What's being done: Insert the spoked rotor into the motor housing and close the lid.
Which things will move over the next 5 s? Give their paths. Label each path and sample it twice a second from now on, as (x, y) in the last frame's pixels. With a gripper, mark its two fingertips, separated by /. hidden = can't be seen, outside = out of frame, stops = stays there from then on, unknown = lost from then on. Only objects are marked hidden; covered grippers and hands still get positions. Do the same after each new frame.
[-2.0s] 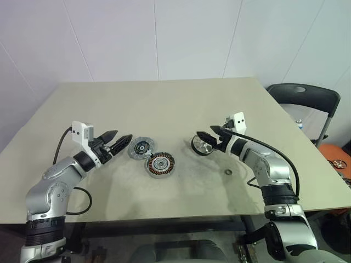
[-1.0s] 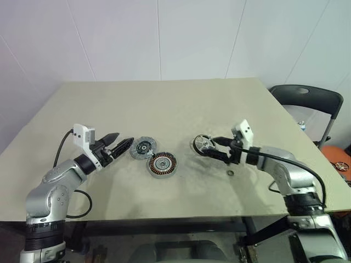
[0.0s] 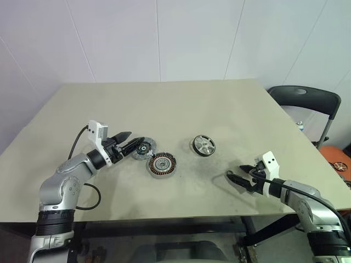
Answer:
small metal ring: (230, 173) (228, 173) (222, 172) (222, 172) (222, 172) (222, 172) hidden hidden hidden (159, 162) (159, 163)
spoked rotor: (204, 145) (202, 146) (197, 146) (197, 146) (197, 146) (197, 146) (200, 145) (205, 144) (201, 143) stops
left gripper: (132, 132)/(145, 137) (133, 133)/(146, 138) (133, 133)/(146, 138) (133, 134)/(146, 138) (130, 135)/(143, 139) (128, 135)/(142, 139) (129, 135)/(142, 139) (129, 135)/(143, 139) (129, 139)/(144, 144) (127, 157)/(139, 165) (128, 161)/(139, 171)
right gripper: (227, 175)/(239, 167) (222, 177)/(235, 167) (216, 175)/(228, 163) (216, 175)/(228, 164) (218, 173)/(226, 165) (218, 170)/(222, 165) (207, 163)/(210, 158) (187, 152)/(190, 146) (172, 153)/(174, 147) (157, 162)/(159, 156) (156, 163)/(158, 157)

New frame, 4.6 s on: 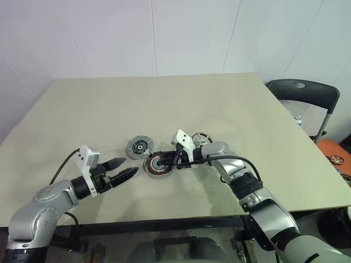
left gripper: (127, 158)/(139, 168) (128, 161)/(140, 172) (129, 164)/(140, 176) (131, 165)/(142, 176) (131, 164)/(142, 175) (130, 163)/(141, 174) (129, 163)/(141, 173) (128, 164)/(140, 174) stops
right gripper: (156, 162)/(159, 156) (156, 163)/(158, 158) (155, 164)/(157, 159) (156, 164)/(157, 158) (155, 164)/(157, 158) (156, 163)/(158, 157) (156, 162)/(158, 156) (163, 158)/(165, 152) (165, 157)/(167, 151) (161, 155)/(162, 151) (160, 155)/(161, 152)

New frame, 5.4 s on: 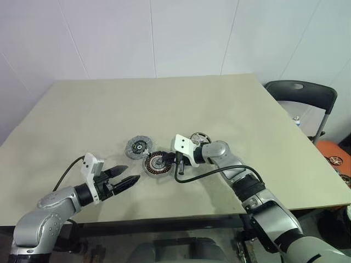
left gripper: (128, 166)/(140, 175) (128, 166)/(140, 175) (127, 165)/(139, 175) (126, 167)/(138, 176) (126, 167)/(138, 175) (126, 167)/(138, 176) (125, 169)/(138, 177) (126, 169)/(138, 178) (127, 170)/(139, 182) (128, 172)/(140, 185) (120, 166)/(133, 180)
right gripper: (162, 159)/(162, 157) (161, 157)/(161, 155) (156, 162)/(157, 159) (156, 160)/(157, 157) (158, 155)/(159, 153) (153, 159)/(154, 156) (154, 163)/(155, 160) (162, 162)/(163, 160) (178, 165)/(179, 162) (193, 167)/(194, 165) (178, 164)/(180, 162)

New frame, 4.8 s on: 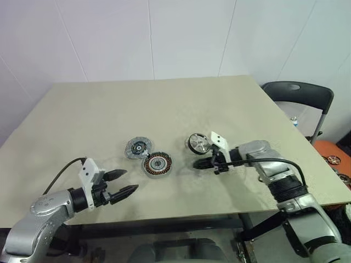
left gripper: (127, 171)/(139, 185) (110, 158)/(124, 171) (118, 161)/(132, 174) (120, 162)/(134, 175) (120, 162)/(134, 175) (121, 162)/(134, 174) stops
right gripper: (192, 166)/(194, 164) (157, 161)/(159, 159) (154, 162)/(155, 160) (154, 163)/(155, 161) (155, 163)/(156, 161) (155, 163)/(156, 161) (154, 160)/(155, 158) (152, 158)/(154, 156) (150, 158)/(151, 156) (151, 161)/(152, 159) (152, 162)/(154, 160)

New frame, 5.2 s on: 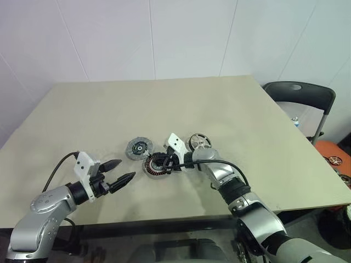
right gripper: (152, 162)/(154, 159) (151, 149)/(152, 147) (153, 158)/(155, 156) (153, 146)/(154, 144) (156, 159)/(157, 157) (157, 156)/(159, 154) (154, 165)/(155, 163) (152, 165)/(154, 163) (152, 160)/(153, 158) (156, 151)/(157, 150) (168, 136)/(168, 134)

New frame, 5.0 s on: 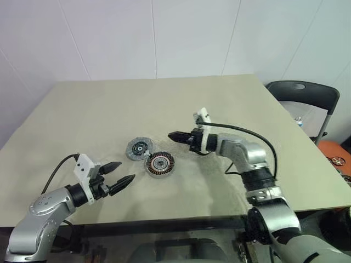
left gripper: (122, 163)/(135, 175) (127, 156)/(141, 169) (132, 155)/(144, 168) (132, 154)/(145, 167) (127, 158)/(140, 169) stops
right gripper: (168, 136)/(168, 134) (208, 147)/(211, 144) (199, 145)/(201, 143) (191, 152)/(191, 141) (196, 148)/(194, 139) (199, 146)/(197, 135) (201, 146)/(199, 135) (198, 151)/(195, 139) (192, 148)/(190, 137) (199, 149)/(197, 138) (200, 145)/(197, 136)

